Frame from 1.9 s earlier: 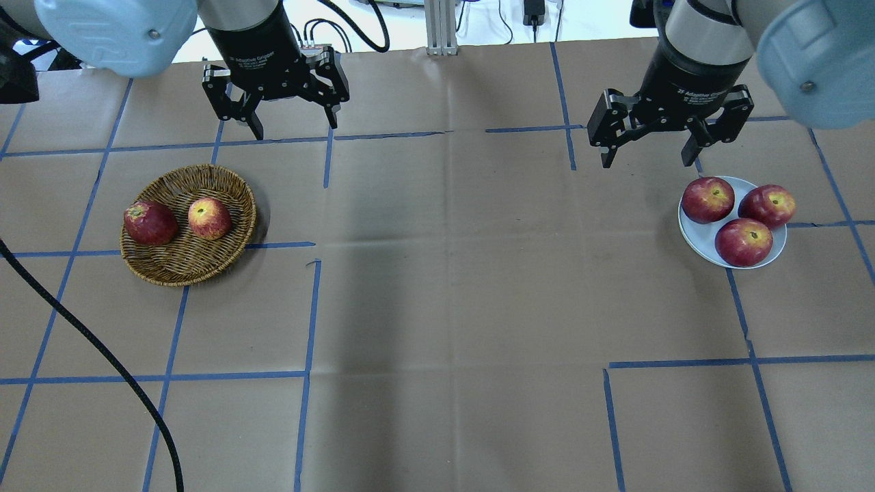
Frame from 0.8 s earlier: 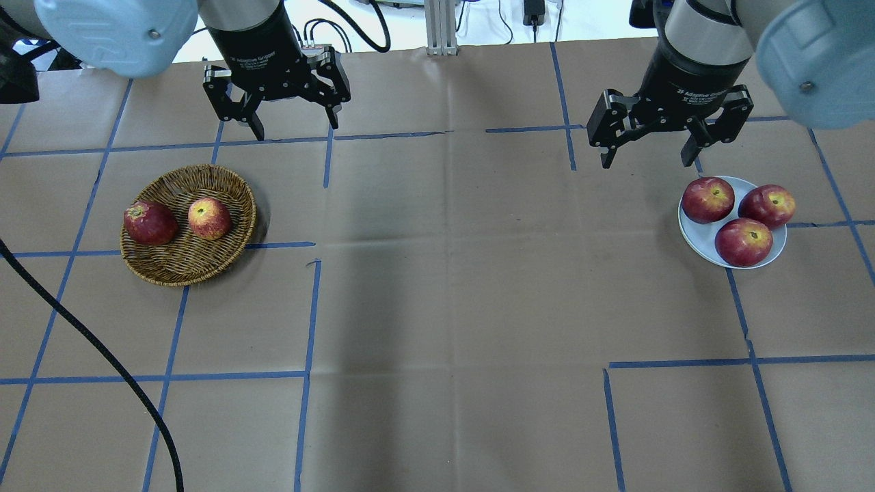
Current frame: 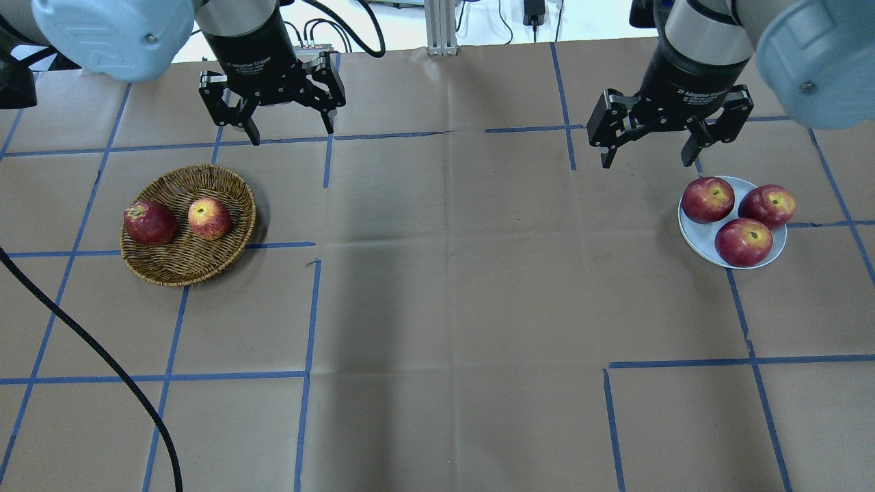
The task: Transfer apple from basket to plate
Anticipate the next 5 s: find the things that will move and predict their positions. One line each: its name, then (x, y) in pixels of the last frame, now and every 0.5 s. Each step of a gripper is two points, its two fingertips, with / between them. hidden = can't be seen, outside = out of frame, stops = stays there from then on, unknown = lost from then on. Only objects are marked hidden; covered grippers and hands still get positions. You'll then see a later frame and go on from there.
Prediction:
red-yellow apple: (209, 217) (209, 217) (209, 217) (209, 217) (209, 217) (206, 213) (203, 210) (236, 198) (293, 184) (396, 208) (444, 228)
robot's left gripper: (260, 140)/(326, 129) (206, 182)/(265, 164) (174, 197)/(227, 182) (171, 204)/(221, 193) (183, 212)/(230, 206) (193, 229)/(238, 224) (199, 222)/(226, 219) (196, 193)/(225, 189) (302, 192)/(330, 190) (412, 217)/(440, 216) (436, 231)/(462, 231)

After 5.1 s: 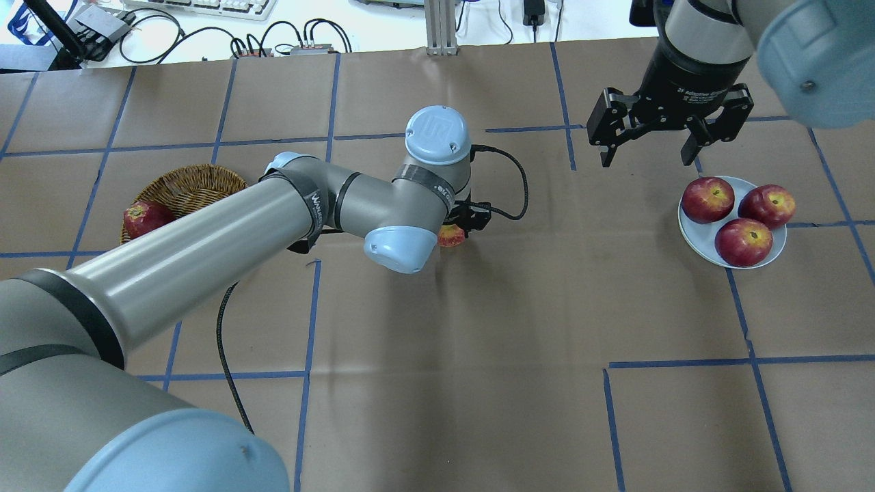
robot's left gripper: (436, 232)/(463, 231) (433, 232)/(464, 232) (425, 216)/(469, 214) (332, 173)/(387, 164) (255, 146)/(318, 143) (239, 158)/(304, 155) (238, 161)/(304, 158) (237, 158)/(303, 155) (237, 160)/(303, 156) (237, 154)/(303, 150) (238, 149)/(304, 146)
robot's right gripper: (608, 160)/(681, 159) (608, 160)/(682, 159) (608, 160)/(682, 159) (608, 160)/(682, 159) (608, 159)/(682, 157) (600, 145)/(672, 145) (534, 124)/(602, 125) (457, 141)/(518, 143) (439, 171)/(492, 173) (436, 190)/(486, 194) (431, 211)/(478, 213)

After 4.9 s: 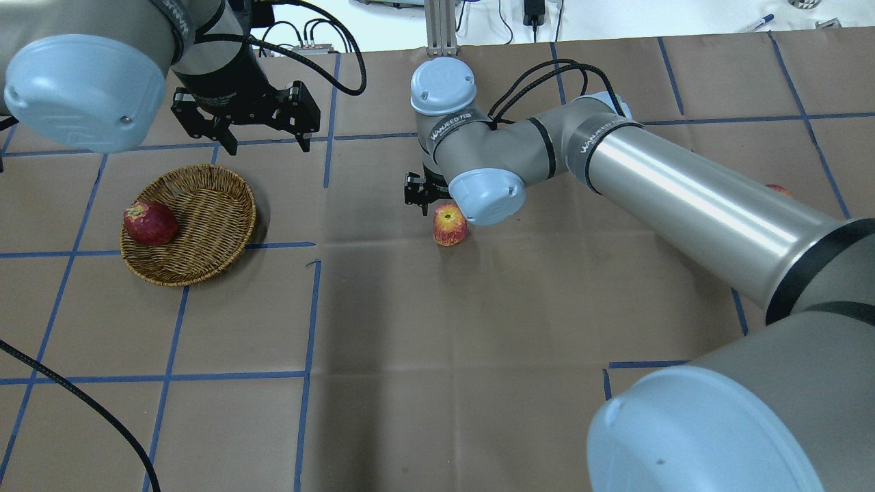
red-yellow apple: (450, 225) (453, 217) (455, 208) (518, 181) (623, 160) (713, 165) (776, 175) (761, 188) (756, 194) stops
robot's right gripper: (431, 208)/(479, 211) (432, 224)/(477, 226) (440, 218)/(468, 220) (485, 177)/(516, 181) (628, 154)/(663, 155) (743, 161)/(778, 160) (756, 174)/(788, 172) (741, 188)/(771, 185) (735, 193)/(775, 190) (747, 171)/(805, 166) (743, 145)/(811, 141)

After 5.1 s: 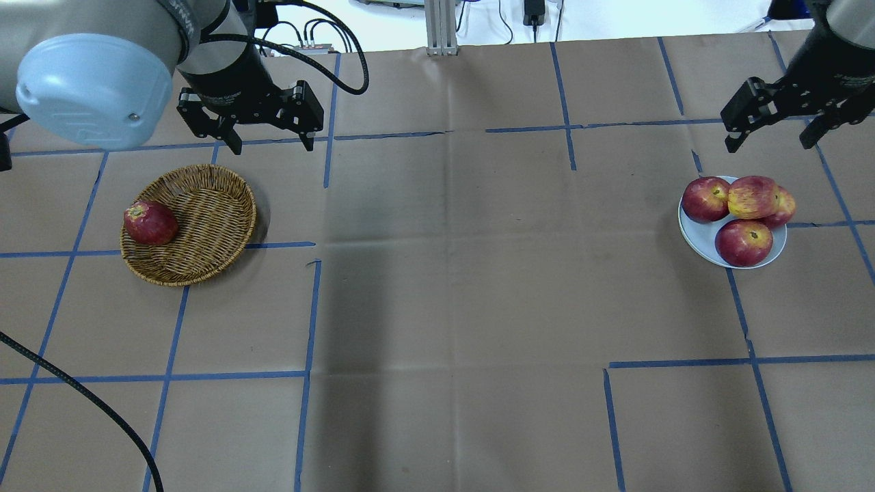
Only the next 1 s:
robot's right gripper: (733, 145)/(803, 141) (641, 162)/(717, 159) (614, 187)/(688, 180)

